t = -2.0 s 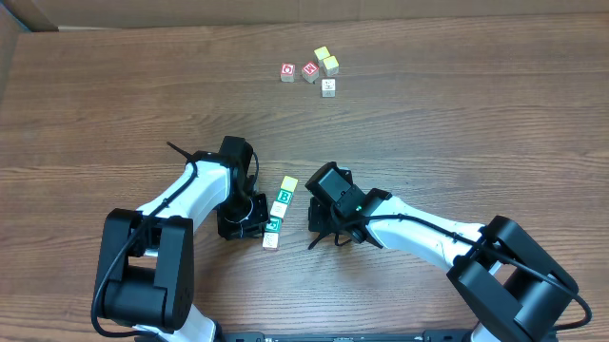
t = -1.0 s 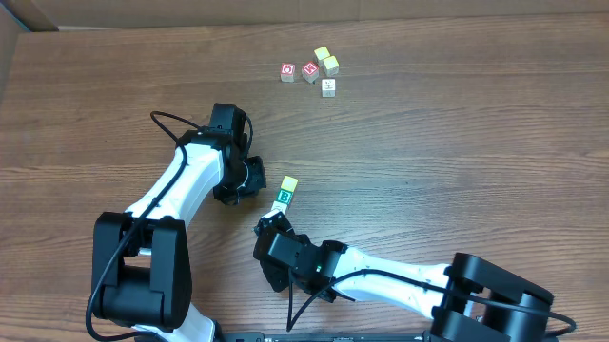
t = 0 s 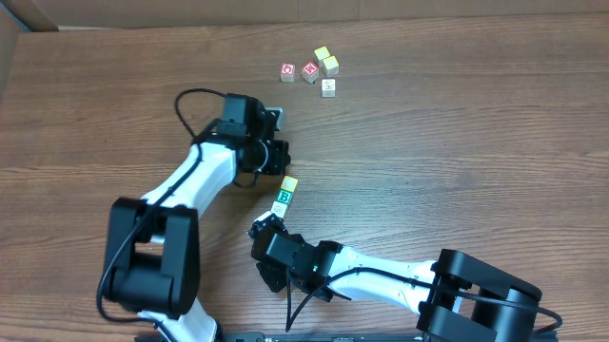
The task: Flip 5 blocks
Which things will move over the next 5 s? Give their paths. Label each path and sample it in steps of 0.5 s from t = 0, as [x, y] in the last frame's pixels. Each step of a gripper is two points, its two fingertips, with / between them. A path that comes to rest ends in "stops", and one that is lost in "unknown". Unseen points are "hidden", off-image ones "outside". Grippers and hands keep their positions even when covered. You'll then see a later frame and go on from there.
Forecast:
robot's left gripper: [288, 160]/[288, 160] [290, 163]/[290, 163] [288, 165]/[288, 165] [254, 171]/[254, 171] [249, 209]/[249, 209] [260, 217]/[260, 217] [264, 216]/[264, 216] [259, 231]/[259, 231] [260, 208]/[260, 208] [264, 201]/[264, 201] [268, 195]/[268, 195]
robot's right gripper: [268, 260]/[268, 260] [267, 255]/[267, 255] [265, 253]/[267, 252] [308, 192]/[308, 192] [383, 178]/[385, 178] [388, 177]/[392, 177] [390, 176]/[393, 177] [391, 178]/[394, 179] [389, 178]/[396, 179] [389, 177]/[396, 179] [396, 170]/[404, 171]

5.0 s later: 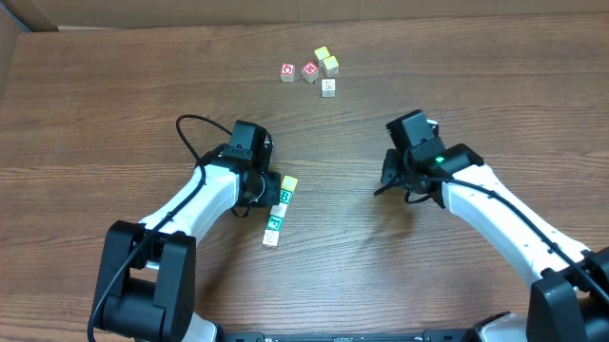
robot's left gripper: [268, 195]/[268, 195] [269, 196]/[269, 196] [271, 199]/[271, 199] [269, 204]/[269, 204] [267, 212]/[267, 212] [265, 220]/[265, 220] [263, 228]/[263, 228] [260, 234]/[260, 234] [245, 254]/[245, 254] [255, 249]/[255, 249] [260, 236]/[260, 236]
robot's right gripper: [396, 170]/[404, 171] [403, 168]/[411, 170] [403, 169]/[411, 171] [404, 170]/[412, 172] [404, 171]/[412, 173] [404, 171]/[412, 173] [398, 173]/[406, 176] [372, 177]/[379, 179] [365, 187]/[373, 189] [365, 189]/[372, 191] [361, 192]/[369, 193]

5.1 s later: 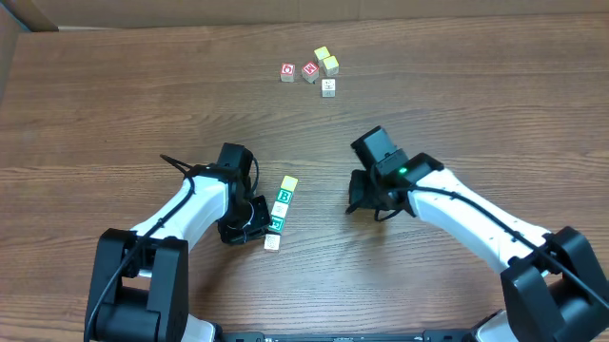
robot's left gripper: [260, 235]/[260, 235] [246, 190]/[246, 190] [243, 180]/[243, 180] [243, 178]/[243, 178] [242, 178]/[243, 178] [243, 175]/[243, 175] [258, 165]/[258, 165] [268, 141]/[268, 141] [289, 132]/[289, 132] [296, 150]/[296, 150] [296, 156]/[296, 156]
robot's right gripper: [357, 195]/[364, 196] [306, 235]/[306, 235] [267, 268]/[267, 268] [267, 267]/[267, 267] [270, 260]/[270, 260] [275, 250]/[275, 250] [275, 249]/[275, 249] [279, 256]/[279, 256] [279, 234]/[279, 234] [280, 251]/[280, 251] [277, 256]/[277, 256]

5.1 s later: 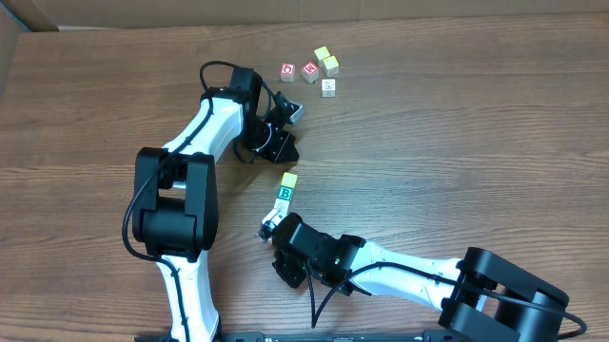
robot's left gripper: [296, 157]/[296, 157] [295, 164]/[295, 164] [295, 168]/[295, 168] [295, 169]/[295, 169] [291, 169]/[291, 169] [286, 168]/[286, 168] [286, 168]/[286, 168] [286, 168]/[286, 168] [282, 141]/[282, 141] [178, 116]/[191, 109] [158, 136]/[200, 110]
robot's right gripper: [277, 256]/[277, 256] [275, 259]/[275, 259] [276, 253]/[276, 253] [277, 251]/[277, 251] [277, 251]/[277, 251] [278, 251]/[278, 251] [280, 250]/[280, 250] [280, 249]/[280, 249] [272, 235]/[273, 234] [392, 165]/[408, 164] [409, 161]/[453, 169]

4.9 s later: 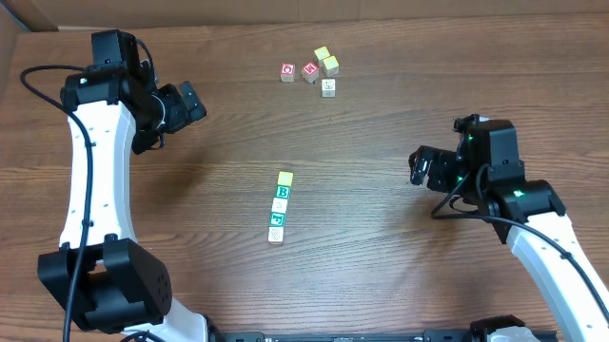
robot's right gripper: [410, 159]/[453, 168] [409, 161]/[452, 169] [409, 161]/[452, 169] [432, 144]/[481, 145] [488, 187]/[561, 164] [484, 208]/[559, 182] [455, 205]/[520, 182] [434, 199]/[487, 180] [438, 198]/[489, 187] stops

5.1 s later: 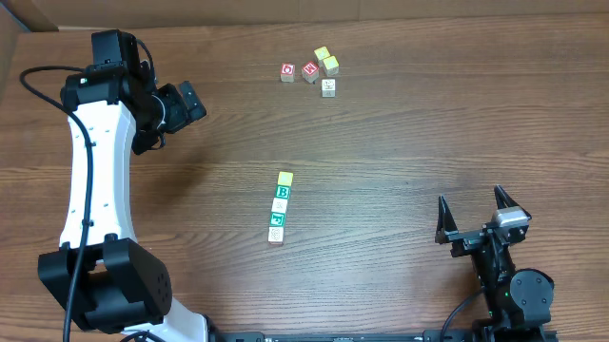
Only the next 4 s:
robot's left gripper: [159, 136]/[199, 110] [149, 129]/[192, 102] [81, 152]/[140, 121] [136, 236]/[186, 208] [152, 189]/[198, 179] [140, 188]/[195, 196] [166, 191]/[213, 192] [171, 203]/[220, 200] [169, 203]/[219, 201]

